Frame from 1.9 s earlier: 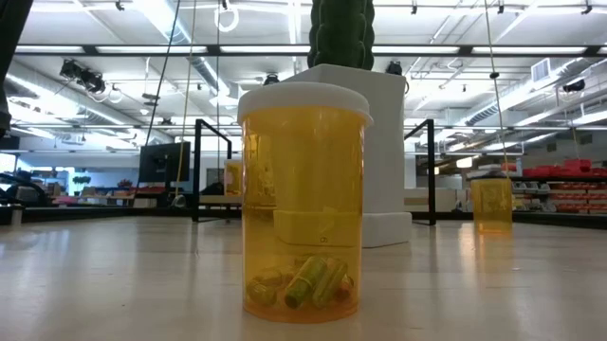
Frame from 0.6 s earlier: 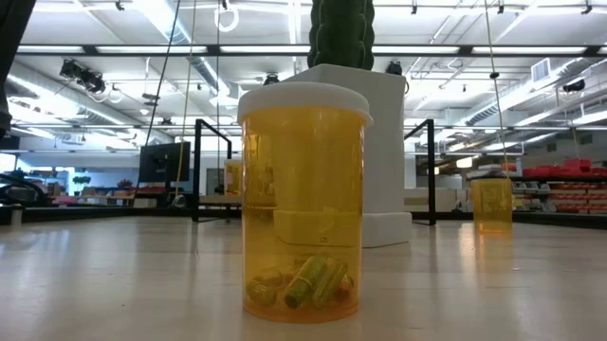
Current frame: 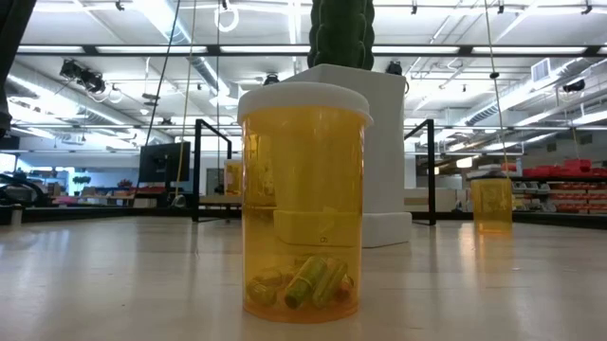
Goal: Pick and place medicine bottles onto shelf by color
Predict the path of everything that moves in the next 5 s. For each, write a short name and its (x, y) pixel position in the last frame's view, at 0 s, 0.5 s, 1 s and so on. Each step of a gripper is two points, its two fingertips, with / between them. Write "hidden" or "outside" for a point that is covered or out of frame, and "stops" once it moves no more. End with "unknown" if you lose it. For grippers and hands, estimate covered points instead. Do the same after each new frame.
white bottle cap: hidden hidden hidden hidden hidden hidden hidden hidden hidden (467, 66) (502, 116)
robot's right gripper: outside outside outside outside outside outside outside outside outside (457, 52)/(460, 67) (502, 122)/(505, 132)

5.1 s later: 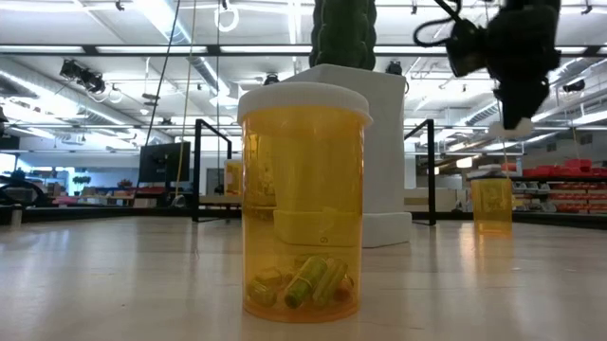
white bottle cap: (511, 128) (506, 153) (497, 156) (493, 155) (492, 155) (488, 155) (488, 158) (491, 162) (493, 166) (493, 168) (491, 173)
robot's right gripper: (511, 130)/(514, 140) (502, 155)/(511, 163) (496, 154)/(507, 164) (487, 155)/(499, 165) (487, 155)/(498, 165) (482, 156)/(495, 165) (480, 158)/(495, 165) (486, 168)/(504, 174) (481, 167)/(502, 173) (482, 168)/(502, 174) (480, 175)/(501, 180)

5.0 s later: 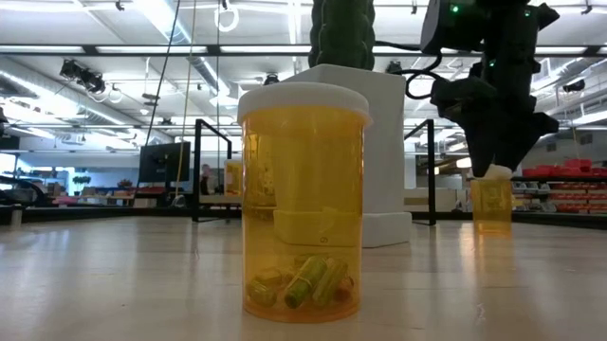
white bottle cap: (491, 173) (490, 173) (487, 172) (478, 167) (477, 169) (481, 174) (480, 175) (478, 185) (475, 206) (471, 217) (467, 229)
empty amber medicine bottle: (491, 206) (489, 206) (487, 204) (478, 199) (476, 199) (479, 204) (479, 205) (477, 206) (478, 207) stops
robot's right gripper: (480, 175)/(501, 180) (478, 175)/(499, 180) (475, 173)/(498, 179) (468, 168)/(490, 175) (464, 169)/(485, 174) (472, 177)/(492, 181) (469, 177)/(489, 181) (464, 175)/(486, 181) (463, 174)/(487, 181) (462, 168)/(487, 177) (496, 151)/(520, 167)

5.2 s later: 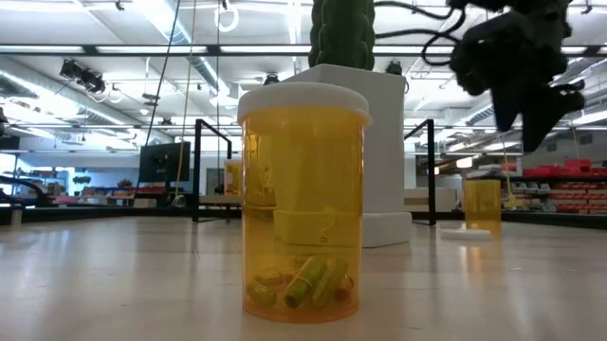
amber bottle with pills: hidden hidden hidden hidden hidden hidden hidden hidden (535, 80) (453, 87) (387, 94)
robot's right gripper: (506, 130)/(531, 149) outside outside outside outside outside outside outside (531, 55)/(542, 73) (433, 48)/(443, 62) (378, 86)/(384, 91)

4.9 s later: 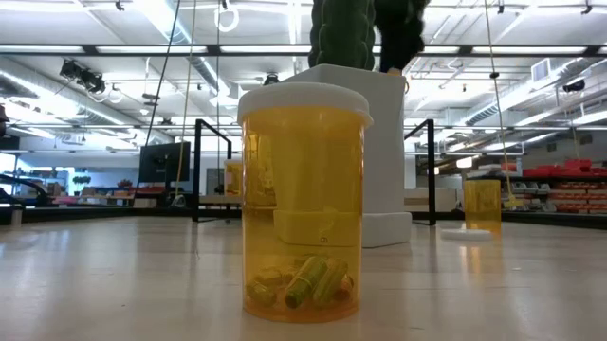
robot's right gripper: (385, 74)/(391, 81) (381, 125)/(381, 127) (381, 153)/(379, 155) (394, 156)/(391, 157) (391, 157)/(388, 157) (392, 163)/(389, 163) (389, 163)/(387, 164) (391, 163)/(390, 164) stops

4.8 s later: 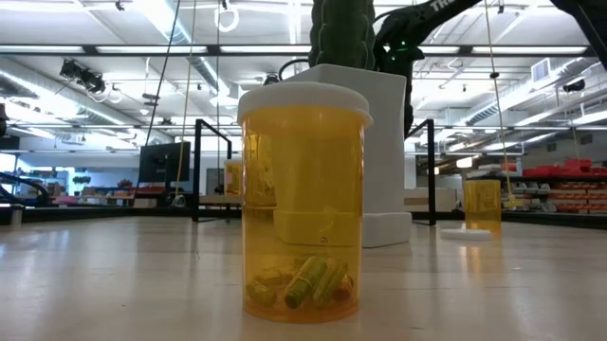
robot's left gripper: outside outside outside outside outside outside (17, 11)/outside (30, 58)/outside outside outside outside
robot's right gripper: (391, 162)/(391, 164) (396, 154)/(396, 157) (397, 125)/(400, 131) (396, 52)/(406, 67) (454, 32)/(467, 50) outside/(508, 13) outside outside outside stops

